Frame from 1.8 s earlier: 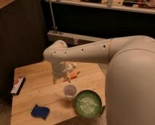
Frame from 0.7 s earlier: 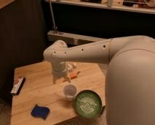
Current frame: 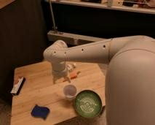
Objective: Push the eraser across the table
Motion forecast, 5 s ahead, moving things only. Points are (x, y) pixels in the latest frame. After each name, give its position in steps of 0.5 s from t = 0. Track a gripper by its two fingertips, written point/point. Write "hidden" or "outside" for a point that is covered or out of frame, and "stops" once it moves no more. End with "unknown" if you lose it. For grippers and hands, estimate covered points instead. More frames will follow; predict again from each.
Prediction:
robot's right gripper: (54, 82)/(69, 80) (49, 81)/(65, 78) (30, 76)/(46, 71) (17, 72)/(33, 67) (17, 72)/(33, 67) (15, 67)/(30, 62) (3, 63)/(20, 58) (7, 64)/(14, 62) (4, 68)/(5, 68) (3, 75)/(4, 74) (2, 77)/(3, 76)

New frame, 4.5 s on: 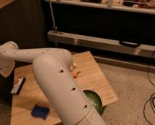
black and white eraser: (18, 86) (18, 86) (18, 86) (18, 86) (18, 86) (18, 86) (23, 85) (26, 85) (29, 85) (32, 85) (33, 85)
robot's right gripper: (3, 75)/(4, 74) (2, 77)/(3, 76) (5, 78)/(6, 78) (8, 81)/(9, 80) (9, 84)/(10, 83) (9, 85)/(10, 85) (15, 83)/(16, 83) (20, 83)/(21, 82) (20, 83)/(21, 82) (26, 82)/(27, 81) (27, 80)/(28, 79)

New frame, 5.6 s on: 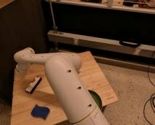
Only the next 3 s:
black and white eraser: (33, 85) (33, 85) (34, 85) (35, 85) (36, 85) (41, 87) (49, 91)
robot's right gripper: (20, 78)/(21, 77) (24, 80)/(25, 79) (25, 82)/(26, 82) (26, 83)/(27, 82) (29, 83)/(30, 83) (35, 85)/(36, 84) (43, 89)/(44, 89)

